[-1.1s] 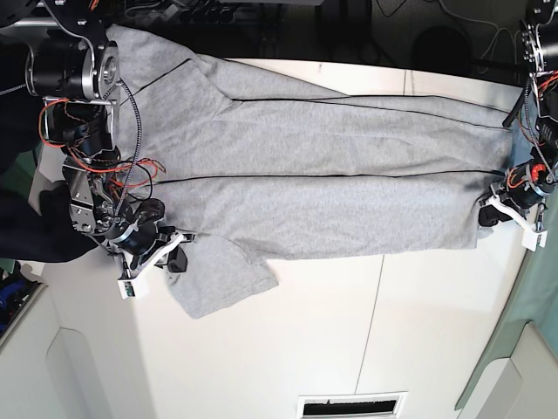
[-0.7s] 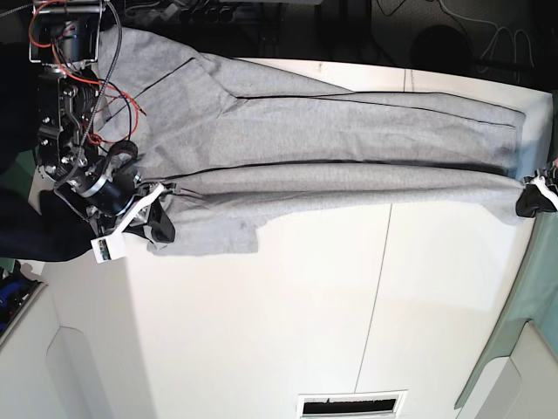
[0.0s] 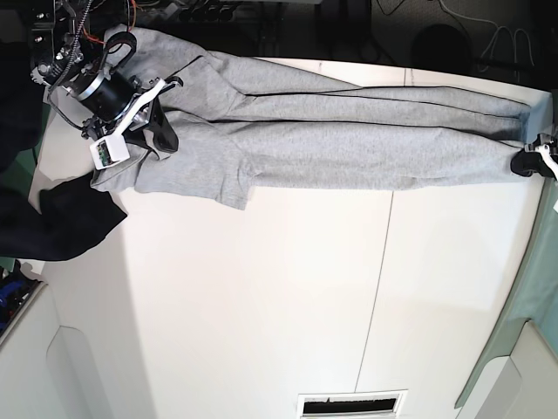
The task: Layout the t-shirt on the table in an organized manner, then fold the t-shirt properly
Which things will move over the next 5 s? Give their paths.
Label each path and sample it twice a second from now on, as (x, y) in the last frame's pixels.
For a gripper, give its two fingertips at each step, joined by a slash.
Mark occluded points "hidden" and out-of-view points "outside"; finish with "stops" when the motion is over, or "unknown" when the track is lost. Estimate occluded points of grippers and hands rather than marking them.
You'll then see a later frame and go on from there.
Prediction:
grey t-shirt: (277, 131) (277, 131) (277, 131) (274, 132) (278, 136) (289, 142) (269, 137) (275, 136) (275, 135) (250, 147) (216, 172)
robot's left gripper: (510, 169)/(509, 169) (533, 166)/(518, 164) (530, 144)/(513, 146) (499, 138)/(485, 141) (506, 186)/(503, 187) (483, 221)/(480, 220) (340, 157)/(330, 147) (313, 156)/(292, 130) (429, 202)/(404, 189) (447, 203)/(422, 191) (447, 149)/(427, 147)
robot's right gripper: (175, 158)/(174, 158) (184, 156)/(157, 167) (185, 157)/(158, 168) (185, 158)/(158, 168) (185, 158)/(158, 168) (186, 158)/(158, 168) (185, 162)/(158, 171) (120, 163)/(91, 162) (195, 137)/(172, 133) (185, 155)/(182, 154) (148, 201)/(145, 201)

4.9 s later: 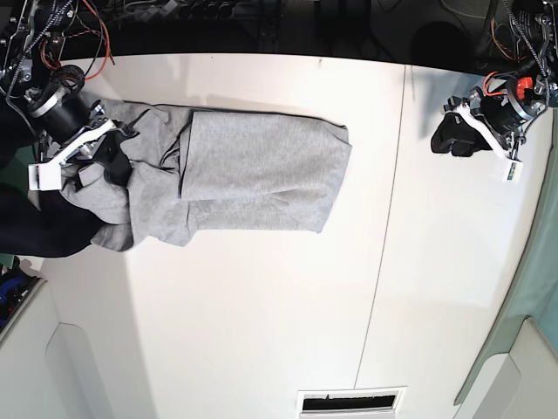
grey t-shirt: (205, 171) (290, 179) (290, 163) (290, 164) (293, 168) (295, 163) (295, 163) (296, 167) (304, 182) (312, 179) (313, 179)
robot's left gripper: (449, 158)/(428, 154) (445, 140)/(426, 140) (449, 163)/(434, 158) (429, 168)/(426, 166) (398, 108)/(396, 106) (303, 72)/(300, 70) (288, 94)/(285, 91) (318, 137)/(316, 136) (342, 220)/(339, 219) (385, 215)/(382, 213) (444, 60)/(441, 58)
robot's right gripper: (134, 196)/(131, 196) (337, 186)/(298, 203) (386, 187)/(346, 215) (268, 213)/(268, 213) (344, 275)/(344, 275) (287, 300)/(287, 300) (252, 264)/(252, 264) (253, 228)/(253, 228) (269, 186)/(269, 186) (251, 191)/(251, 191) (194, 52)/(194, 52)

